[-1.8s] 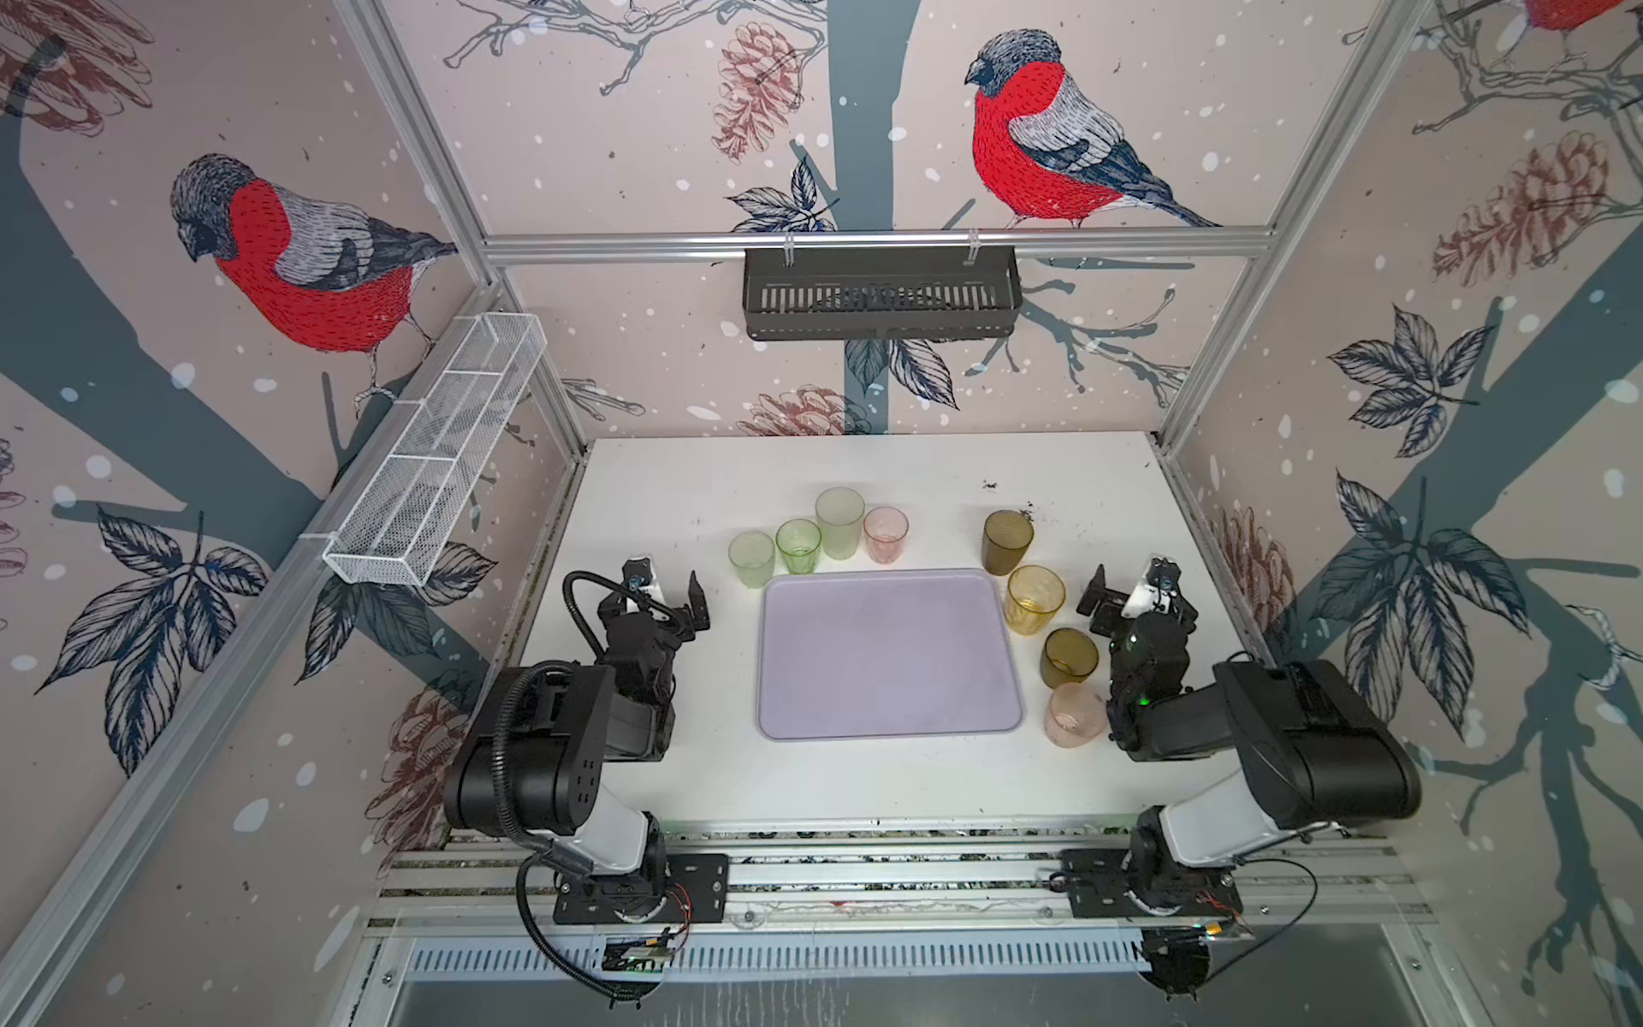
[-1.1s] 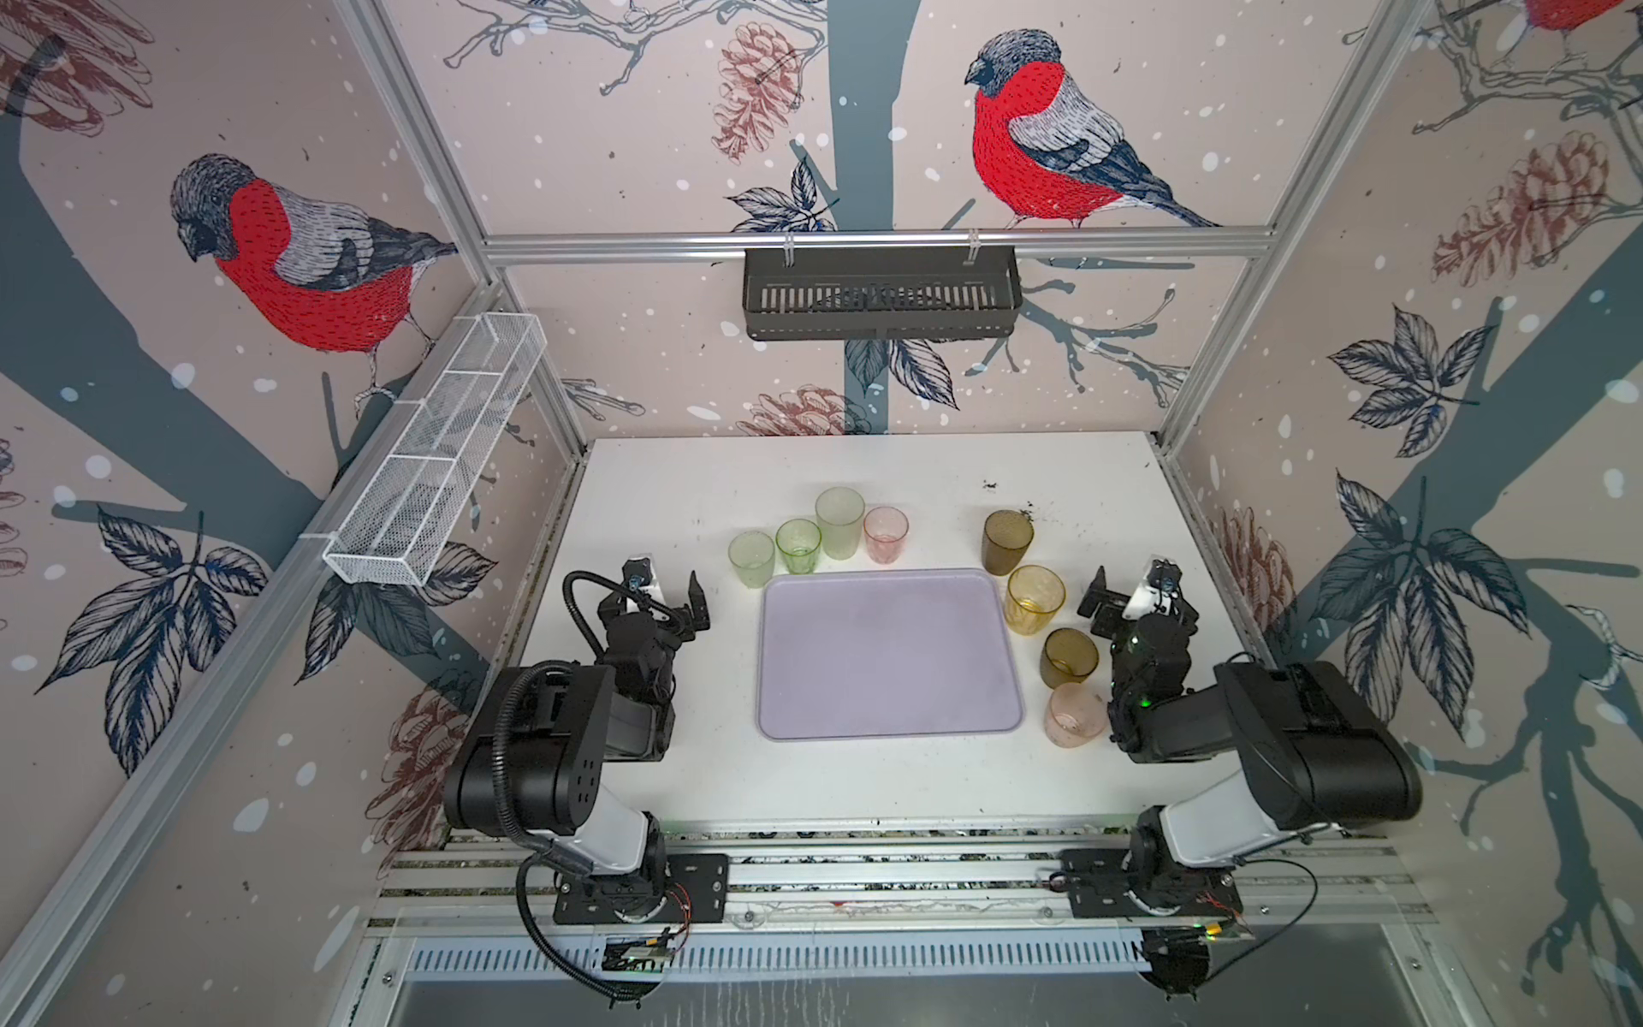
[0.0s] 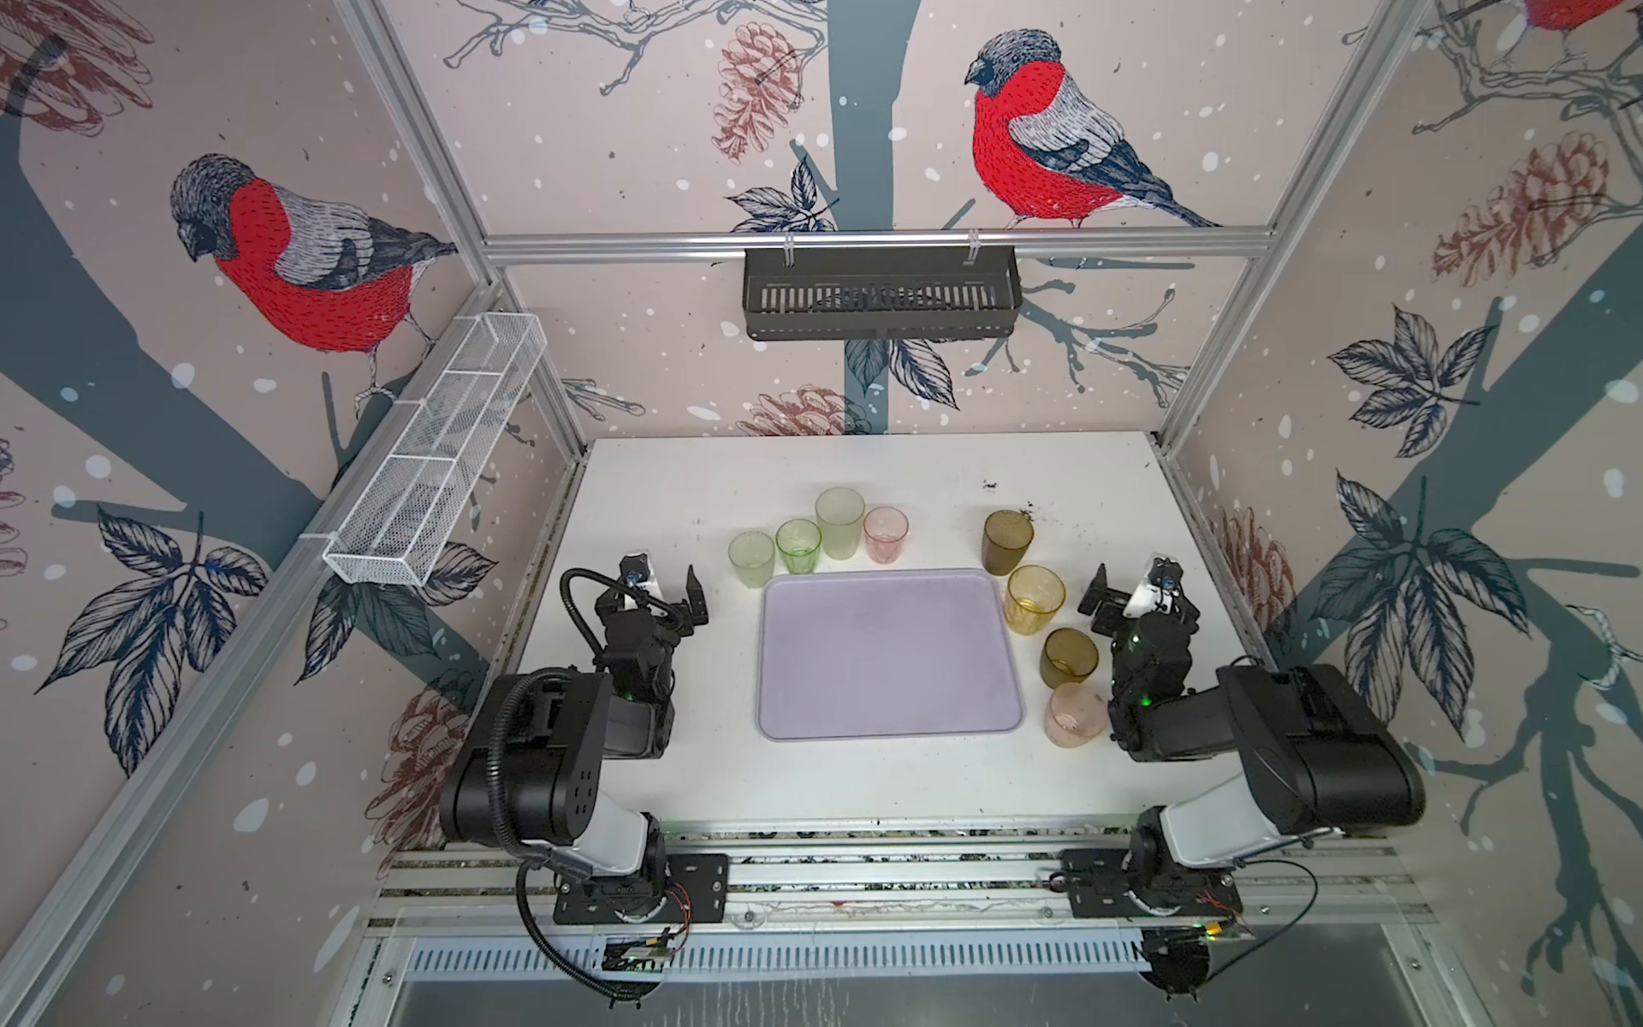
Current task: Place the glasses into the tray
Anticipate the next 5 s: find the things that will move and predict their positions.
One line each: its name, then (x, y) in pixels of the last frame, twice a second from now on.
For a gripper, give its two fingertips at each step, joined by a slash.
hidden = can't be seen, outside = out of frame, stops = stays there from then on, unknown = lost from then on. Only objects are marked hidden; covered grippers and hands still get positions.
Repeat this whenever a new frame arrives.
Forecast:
robot's left gripper: (626, 578)/(690, 571) (615, 569)/(682, 559) (612, 571)/(678, 552) (620, 597)/(684, 571) (622, 605)/(684, 568) (665, 615)/(729, 583) (694, 613)/(760, 583) (714, 581)/(778, 558) (701, 553)/(758, 535) (705, 536)/(751, 525) (701, 550)/(736, 541)
robot's right gripper: (1102, 569)/(1169, 587) (1104, 553)/(1172, 571) (1107, 544)/(1180, 555) (1098, 533)/(1174, 539) (1088, 515)/(1163, 530) (1055, 501)/(1130, 506) (1001, 521)/(1068, 516) (946, 532)/(1009, 512) (922, 563)/(980, 532) (902, 564)/(957, 531) (896, 563)/(950, 529)

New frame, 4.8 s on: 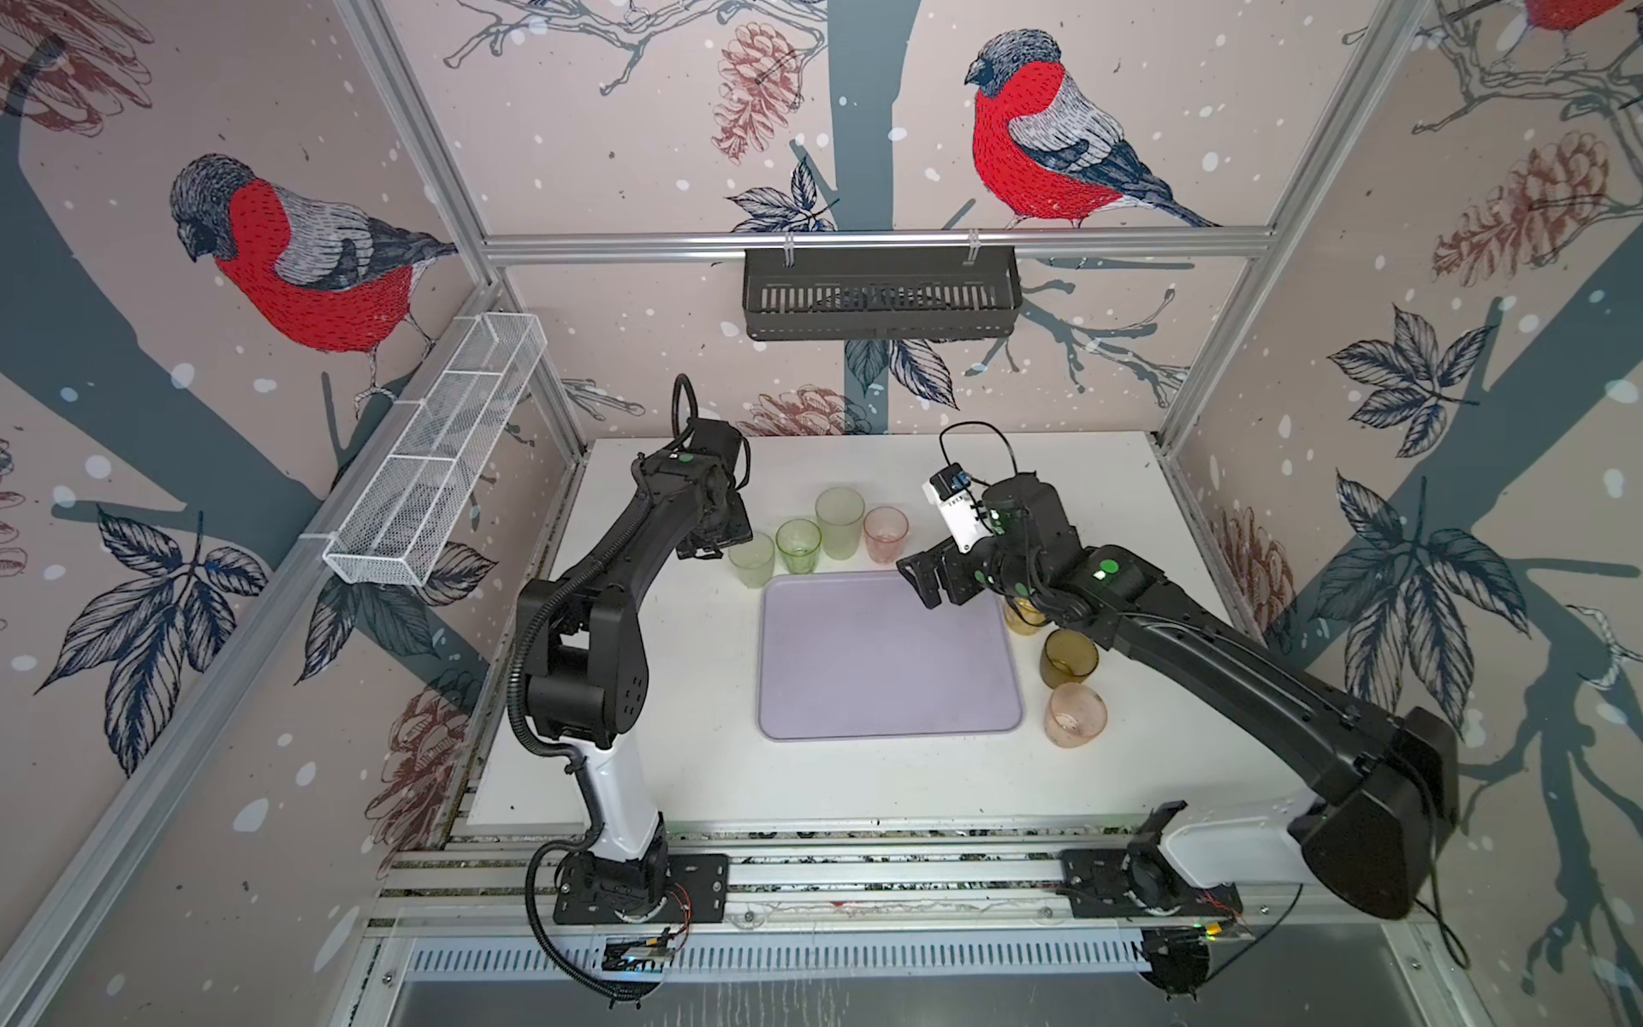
pale green frosted glass: (752, 557) (752, 557) (752, 557) (752, 557) (751, 559) (750, 561) (749, 561) (744, 558) (744, 559) (757, 570) (776, 591)
robot's left gripper: (697, 547)/(737, 536) (706, 552)/(738, 544) (715, 557)/(739, 551) (719, 559)/(737, 555) (722, 562)/(734, 559) (725, 567)/(730, 566) (725, 566)/(729, 565) (721, 561)/(725, 560) (719, 560)/(723, 559) (730, 569)/(734, 568) (752, 597)/(756, 596)

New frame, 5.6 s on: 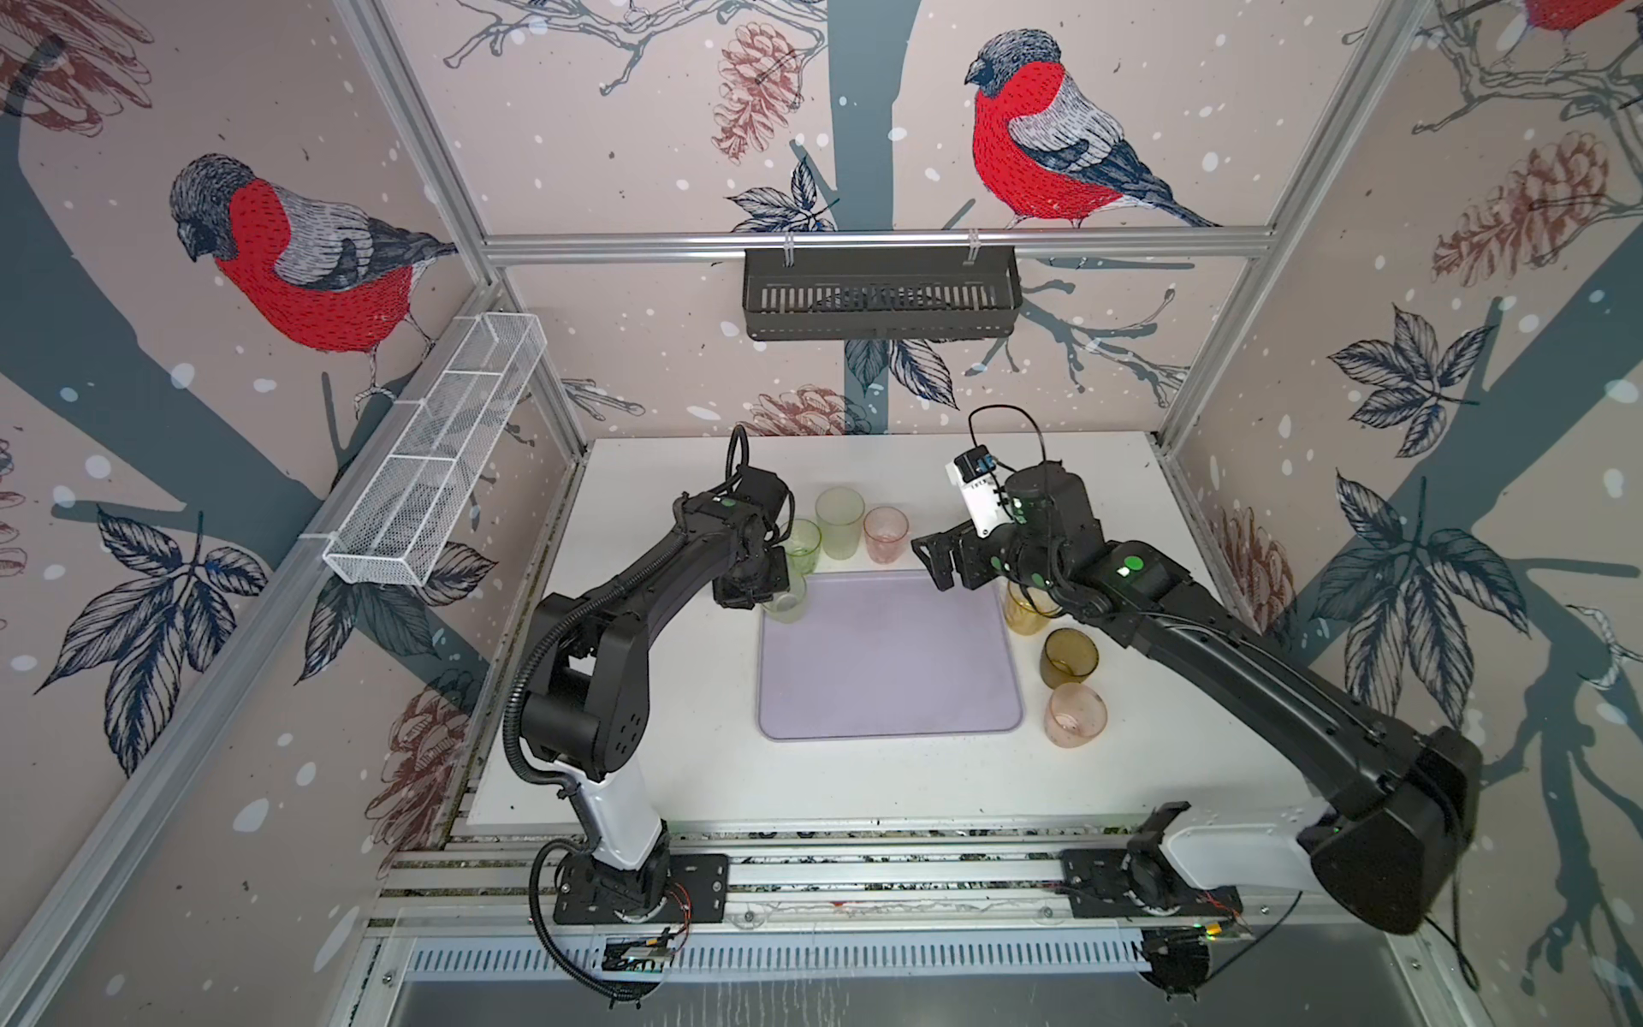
robot's left gripper: (760, 597)/(764, 596) (762, 599)/(766, 598) (763, 599)/(767, 599) (764, 601)/(768, 600) (764, 601)/(768, 601) (765, 599)/(769, 598) (765, 598)/(769, 597) (764, 598)/(767, 597) (760, 598)/(771, 597) (756, 587)/(777, 584) (751, 554)/(788, 549)

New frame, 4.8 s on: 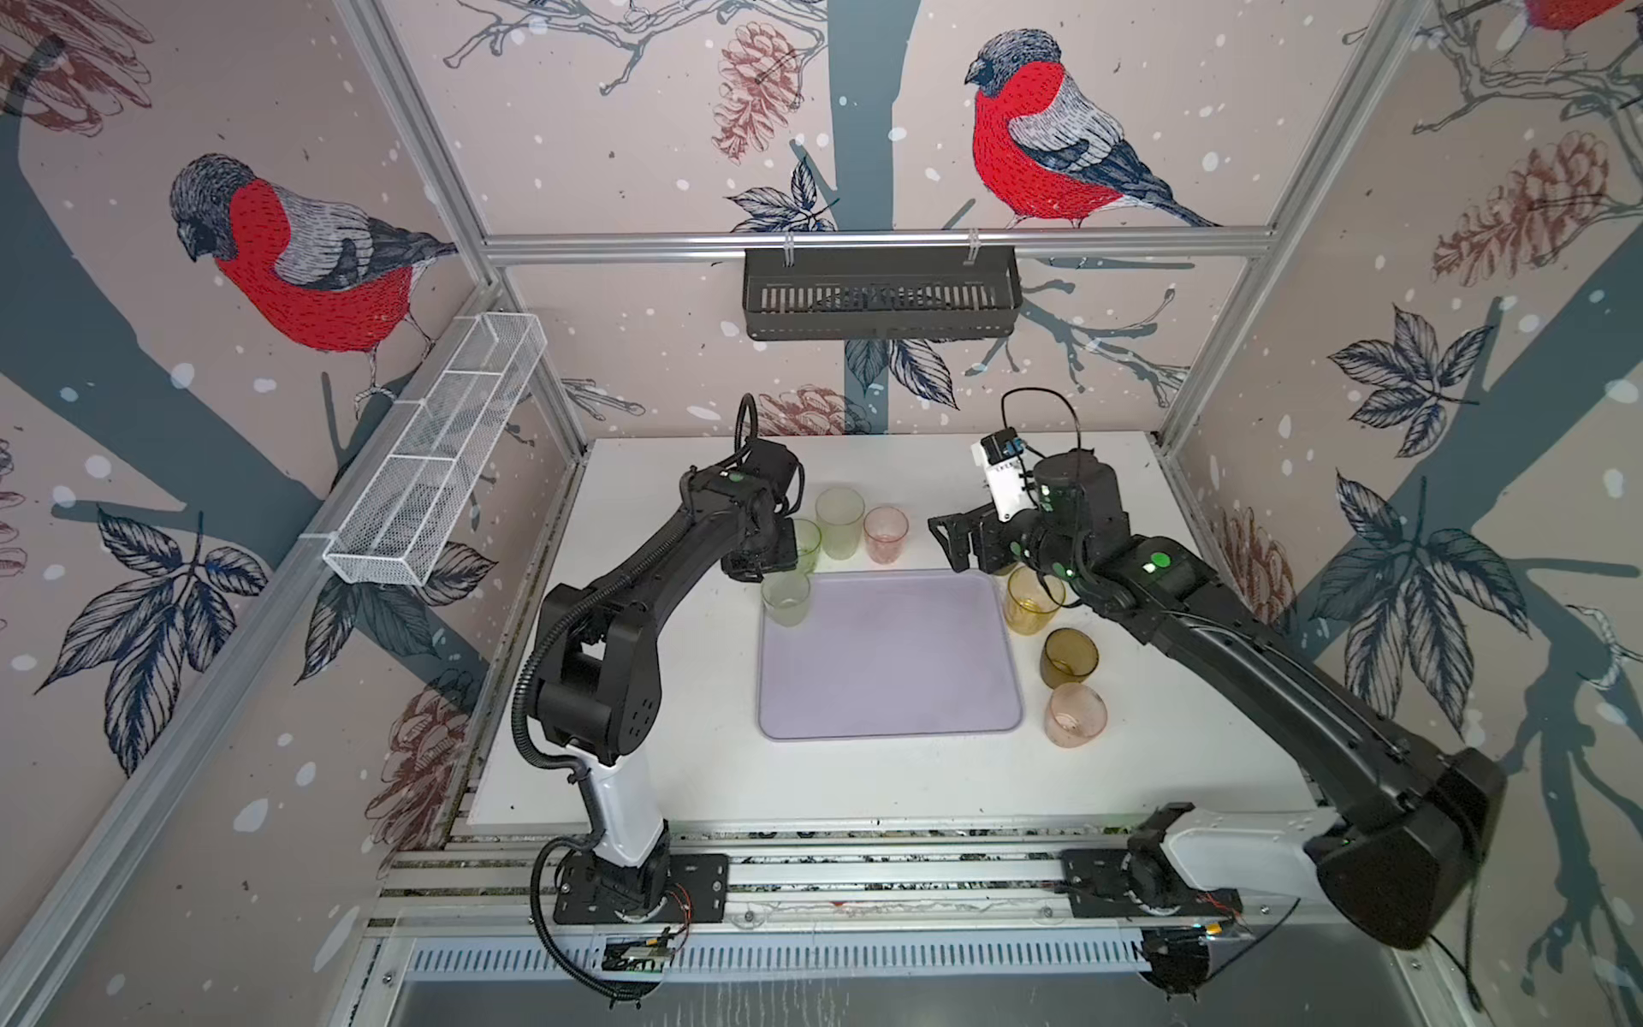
robot's left gripper: (752, 569)/(784, 565) (748, 533)/(796, 525) (746, 531)/(790, 521) (755, 540)/(788, 535) (766, 540)/(785, 537) (773, 536)/(786, 534) (774, 537)/(784, 536) (774, 537)/(781, 536) (775, 536)/(779, 536) (771, 530)/(773, 530) (766, 515)/(769, 515)
robot's right gripper: (932, 523)/(992, 498) (914, 546)/(965, 505) (871, 581)/(910, 532) stops

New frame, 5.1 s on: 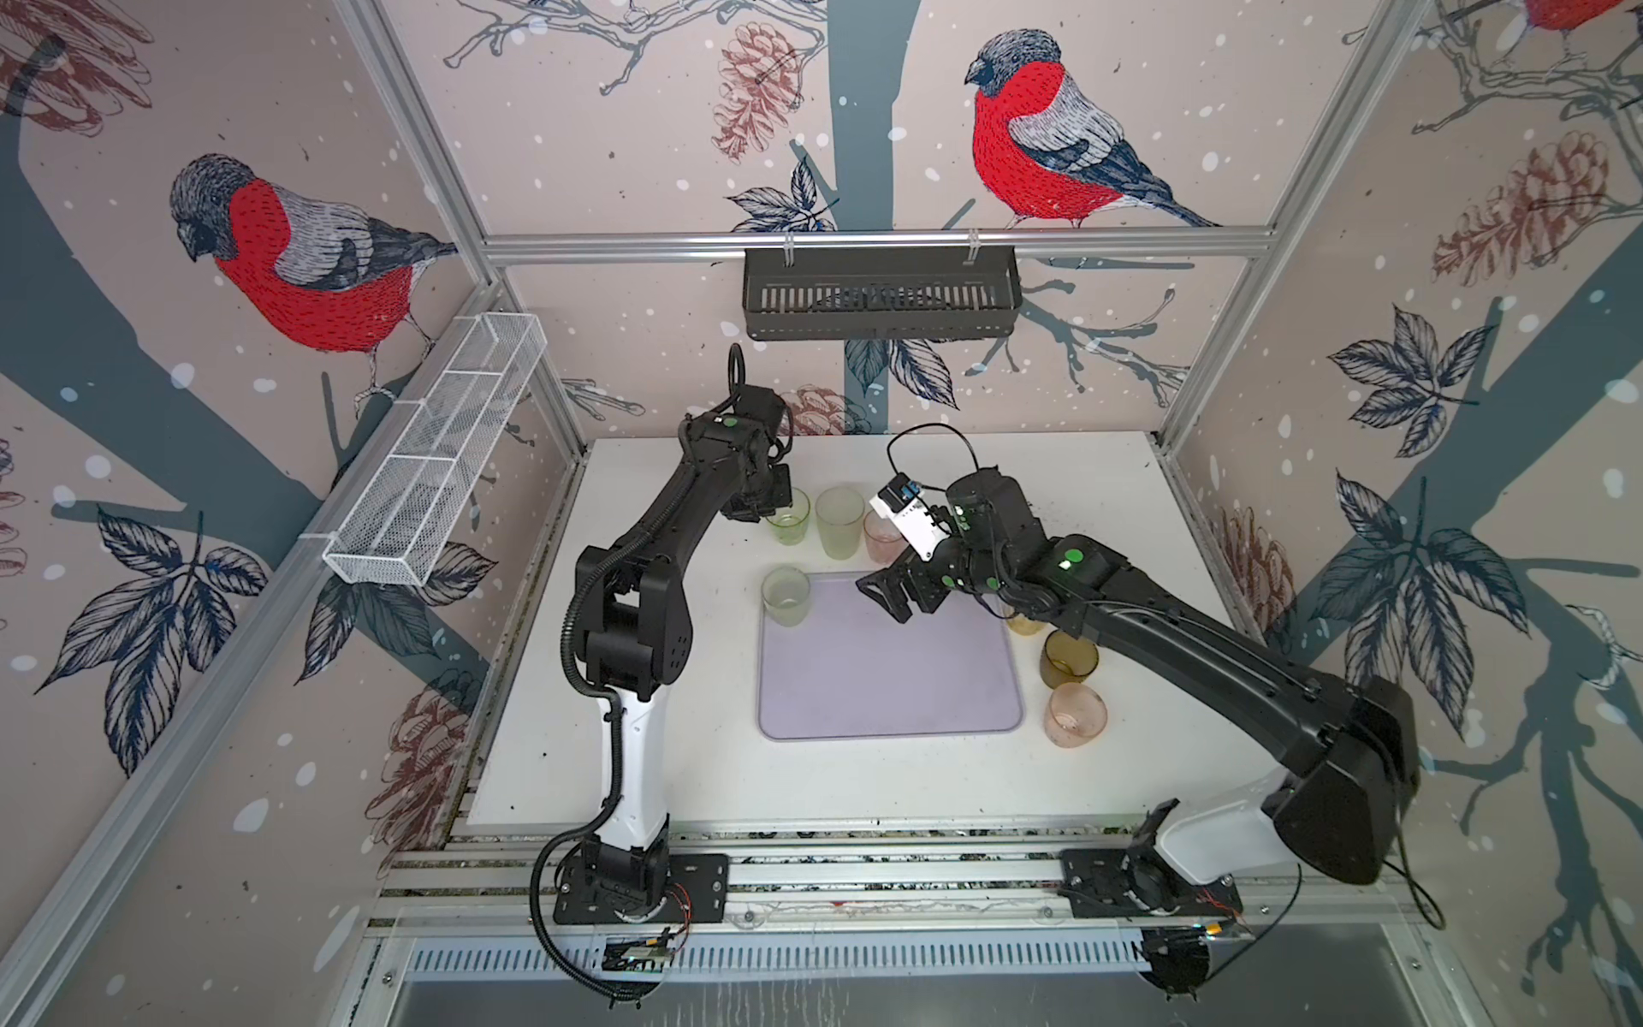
bright green glass: (788, 516) (784, 502) (787, 497) (798, 514) (811, 560) (820, 607) (816, 632) (809, 652) (796, 660) stops
robot's left gripper: (765, 511)/(768, 510) (757, 495)/(759, 495) (761, 489)/(764, 489) (771, 505)/(774, 505) (784, 552)/(787, 552) (794, 602)/(797, 602) (792, 629)/(795, 629) (783, 651)/(786, 651) (770, 657)/(773, 656) stops
robot's right gripper: (859, 584)/(902, 537) (860, 583)/(903, 535) (867, 577)/(912, 529) (886, 566)/(934, 522) stops

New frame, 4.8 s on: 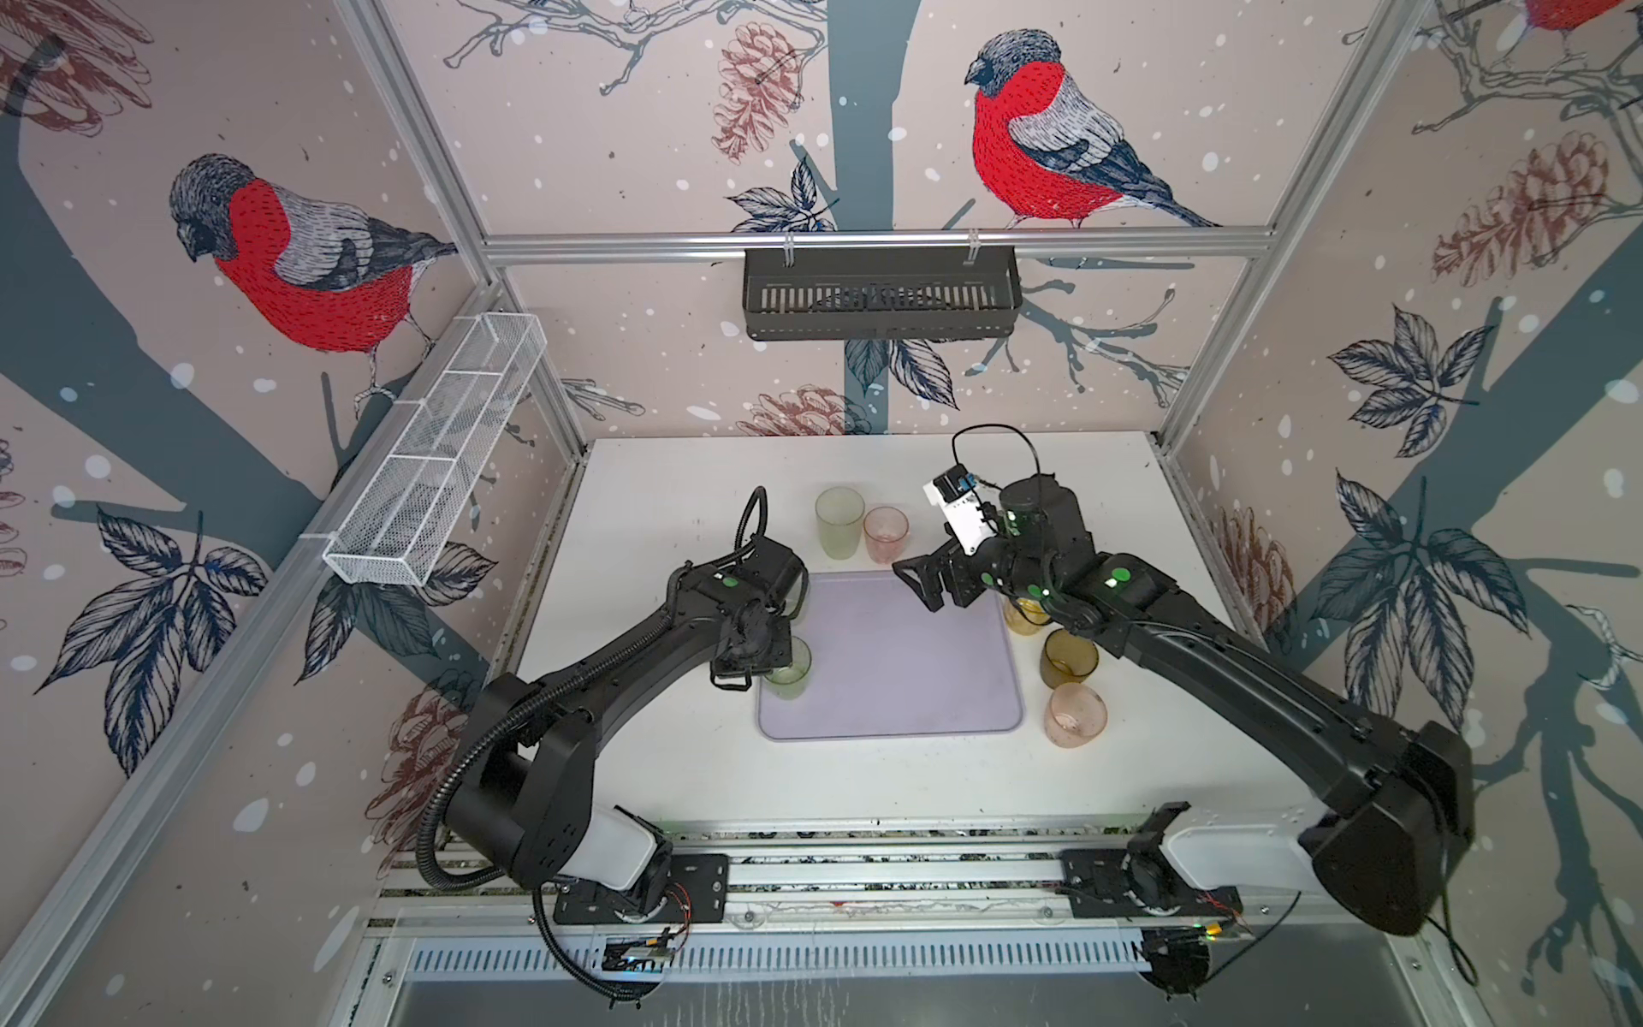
robot's left gripper: (759, 663)/(763, 663) (759, 663)/(762, 663) (758, 663)/(763, 663) (748, 660)/(773, 659) (749, 632)/(785, 629) (744, 633)/(802, 624) (759, 632)/(825, 615) (786, 624)/(850, 622) (798, 609)/(859, 617) (796, 619)/(856, 629) (790, 633)/(848, 645)
robot's right gripper: (896, 566)/(945, 529) (895, 565)/(944, 527) (895, 565)/(944, 527) (896, 563)/(945, 525) (900, 553)/(951, 518) (941, 569)/(999, 547) (982, 579)/(1044, 568) (1020, 630)/(1089, 634) (1036, 671)/(1099, 681) (1059, 698)/(1110, 711) (1083, 690)/(1130, 710)

